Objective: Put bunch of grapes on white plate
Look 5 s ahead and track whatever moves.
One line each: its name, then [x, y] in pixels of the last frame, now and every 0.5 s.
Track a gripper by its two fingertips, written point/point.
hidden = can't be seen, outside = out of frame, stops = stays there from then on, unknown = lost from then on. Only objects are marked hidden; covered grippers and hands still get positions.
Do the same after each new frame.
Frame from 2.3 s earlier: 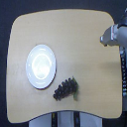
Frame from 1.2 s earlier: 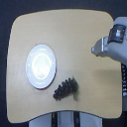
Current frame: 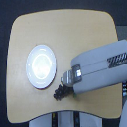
bunch of dark grapes: [67, 89] [67, 89] [67, 89] [66, 90] [64, 91] [64, 91] [65, 91] [65, 90] [64, 89] [63, 82] [58, 75]
robot gripper: [65, 85]/[79, 87] [63, 89]/[76, 91] [63, 88]/[75, 89] [63, 87]/[70, 88] [62, 87]/[66, 88] [63, 86]/[66, 87] [65, 85]/[68, 86] [66, 85]/[68, 85] [64, 83]/[66, 84] [62, 77]/[64, 78] [56, 70]/[58, 71]

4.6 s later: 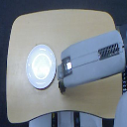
bunch of dark grapes: [63, 81] [57, 73] [49, 68] [38, 68] [35, 68] [37, 67] [39, 68] [38, 68] [39, 67] stops
robot gripper: [62, 76]/[64, 77] [55, 69]/[57, 69] [46, 64]/[48, 64] [36, 64]/[38, 65] [32, 64]/[34, 64] [34, 63]/[36, 64] [37, 65]/[39, 65] [38, 65]/[39, 65] [38, 64]/[40, 64] [39, 63]/[41, 63] [39, 62]/[42, 63]

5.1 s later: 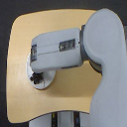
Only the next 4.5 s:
robot gripper: [38, 62]/[42, 63] [36, 63]/[45, 63] [34, 63]/[47, 63] [32, 62]/[48, 62] [28, 60]/[45, 60] [24, 54]/[42, 55] [33, 49]/[52, 50] [58, 43]/[78, 45] [84, 34]/[104, 36] [96, 30]/[116, 31]

